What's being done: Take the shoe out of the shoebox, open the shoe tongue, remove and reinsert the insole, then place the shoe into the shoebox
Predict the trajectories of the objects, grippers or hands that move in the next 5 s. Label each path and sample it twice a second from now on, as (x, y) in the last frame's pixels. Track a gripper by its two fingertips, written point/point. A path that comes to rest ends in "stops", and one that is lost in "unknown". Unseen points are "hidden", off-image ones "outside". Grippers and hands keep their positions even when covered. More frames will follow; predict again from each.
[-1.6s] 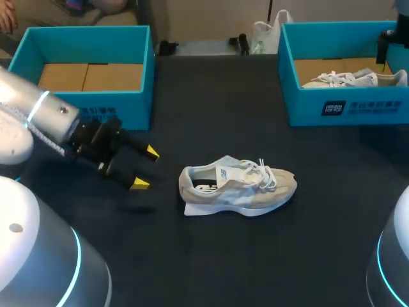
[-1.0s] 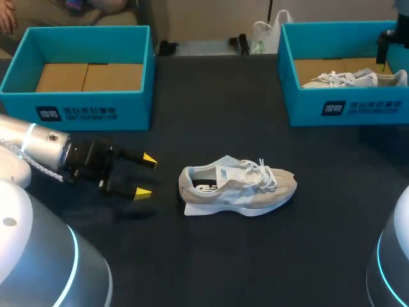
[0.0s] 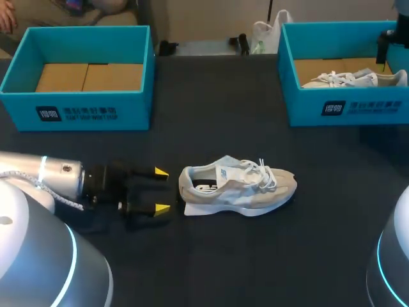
robot's left gripper: (168, 180)/(169, 207) (178, 180)/(180, 207) (187, 178)/(189, 206) (195, 180)/(197, 208) (200, 181)/(203, 208) stops
robot's right gripper: (384, 71)/outside (384, 71)/outside (384, 71)/outside (384, 71)/outside (384, 71)/outside (384, 71)/outside (384, 71)/outside (374, 73)/outside (333, 78)/(368, 78) (293, 93)/(329, 91) (268, 120)/(306, 118)

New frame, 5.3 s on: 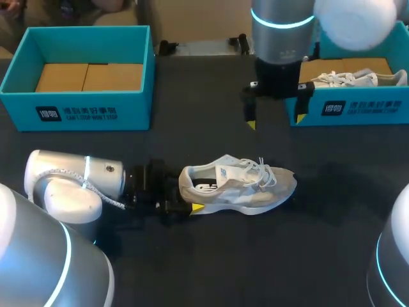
robot's right gripper: (256, 128)/(294, 123) (253, 127)/(291, 121) (252, 126)/(290, 122) (239, 143)/(278, 141) (223, 164)/(261, 163) (209, 175)/(246, 174) (205, 177)/(240, 175) (210, 182)/(243, 176) (212, 184)/(244, 176) (226, 179)/(257, 170) (231, 169)/(243, 166)

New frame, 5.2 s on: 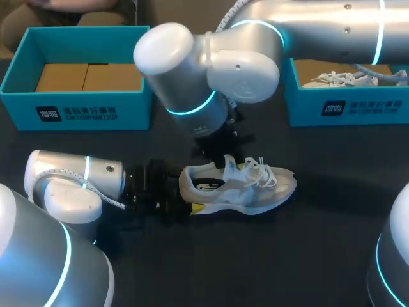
robot's right gripper: (231, 171)/(240, 169) (243, 167)/(244, 167) (264, 162)/(265, 162) (280, 168)/(281, 168) (283, 171)/(284, 171) (281, 176)/(302, 177) (279, 172)/(313, 174) (275, 166)/(311, 164) (262, 141)/(297, 129) (238, 132)/(265, 111) (221, 121)/(225, 115)

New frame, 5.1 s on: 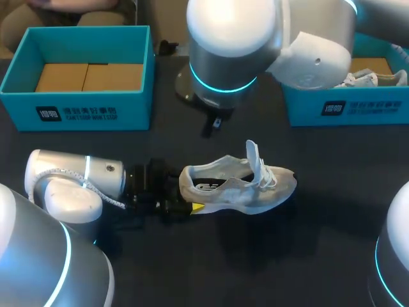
robot's right gripper: (218, 122)/(219, 120) (215, 142)/(215, 142) (215, 142)/(215, 142) (209, 163)/(209, 163) (216, 176)/(216, 176) (221, 179)/(221, 179) (221, 182)/(221, 182) (221, 187)/(221, 176) (219, 191)/(219, 178) (218, 196)/(219, 188) (220, 197)/(220, 195)

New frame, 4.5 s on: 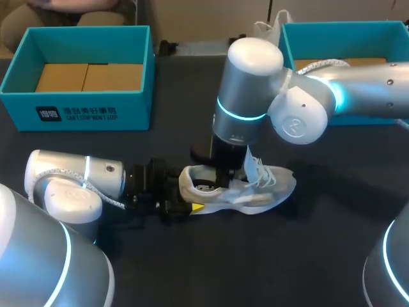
black insole with white logo: (236, 187) (236, 185) (237, 183) (238, 181) (233, 174) (224, 171) (219, 171) stops
robot's right gripper: (218, 196)/(219, 188) (220, 197)/(220, 195) (218, 185)/(218, 183) (227, 175)/(227, 174) (222, 166)/(222, 164) (207, 160)/(207, 158) (197, 169)/(199, 157) (209, 174)/(208, 153) (207, 173)/(205, 152) (209, 168)/(206, 153) (207, 171)/(203, 158)

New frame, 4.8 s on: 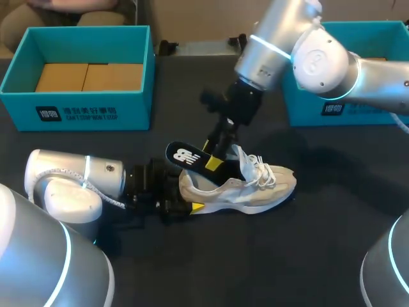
black insole with white logo: (219, 169) (218, 169) (218, 169) (216, 167) (213, 160) (209, 150) (205, 131) (203, 123) (199, 109) (192, 90) (186, 71)
robot's right gripper: (210, 170)/(206, 156) (204, 175)/(198, 165) (204, 170)/(198, 165) (201, 169)/(197, 166) (197, 166)/(196, 166) (190, 138)/(190, 137) (191, 112)/(191, 112) (189, 110)/(190, 109) (182, 94)/(182, 94) (176, 60)/(177, 60) (173, 39)/(173, 39)

